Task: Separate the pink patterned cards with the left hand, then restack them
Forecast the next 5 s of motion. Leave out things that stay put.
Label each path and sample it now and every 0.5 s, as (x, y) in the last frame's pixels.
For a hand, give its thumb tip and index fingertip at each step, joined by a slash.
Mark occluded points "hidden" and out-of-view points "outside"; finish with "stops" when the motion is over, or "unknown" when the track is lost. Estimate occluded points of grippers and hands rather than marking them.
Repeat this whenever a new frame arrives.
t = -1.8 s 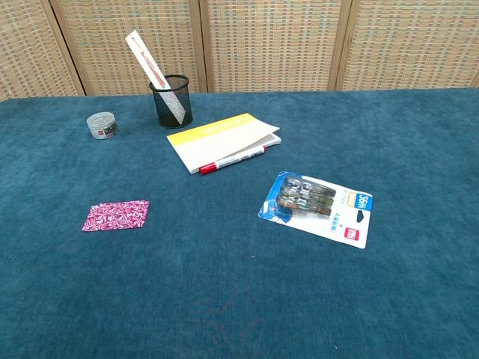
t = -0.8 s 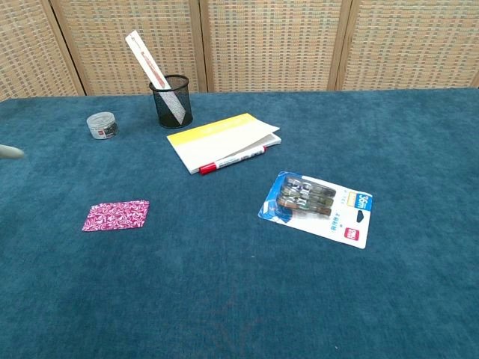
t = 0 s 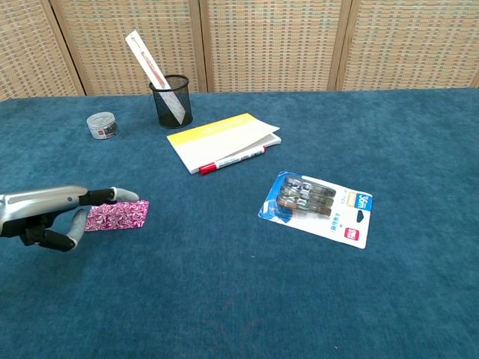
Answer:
pink patterned card: (117, 215) (128, 226) (139, 243) (145, 257) stops
pink patterned card: (115, 215) (117, 217) (118, 218) (118, 218) (118, 216) (110, 207) (87, 192) stops
left robot hand: (82, 211)/(138, 198) (95, 231)/(154, 218) (104, 251)/(168, 238) (102, 249)/(168, 236) (95, 225)/(154, 212) (89, 215)/(141, 202) (64, 185)/(112, 174) (75, 203)/(108, 179) (87, 220)/(111, 186) (99, 230)/(120, 194) (103, 233)/(121, 200)

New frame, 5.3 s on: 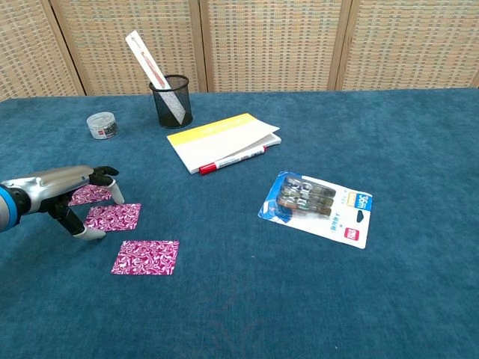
pink patterned card: (112, 218) (110, 215) (115, 210) (134, 235) (145, 251) (150, 256) (148, 258) stops
left robot hand: (105, 234)/(122, 203) (103, 230)/(117, 200) (106, 224)/(121, 196) (124, 249)/(143, 217) (136, 267)/(154, 233) (143, 274)/(161, 236) (137, 274)/(162, 226) (112, 248)/(132, 195) (71, 206)/(79, 161) (75, 206)/(80, 169) (79, 205)/(82, 176)

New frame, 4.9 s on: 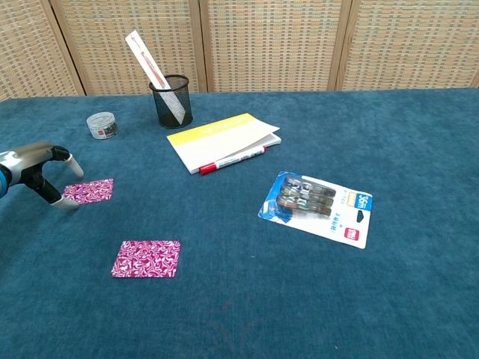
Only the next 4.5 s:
pink patterned card: (87, 192) (87, 192) (87, 193) (94, 186) (121, 198) (150, 241) (150, 251) (150, 257) stops
left robot hand: (79, 205)/(82, 176) (81, 208)/(84, 181) (81, 207)/(83, 182) (85, 201)/(89, 176) (110, 215)/(116, 186) (137, 259)/(148, 223) (138, 269)/(148, 233) (133, 275)/(152, 225) (119, 258)/(145, 183) outside

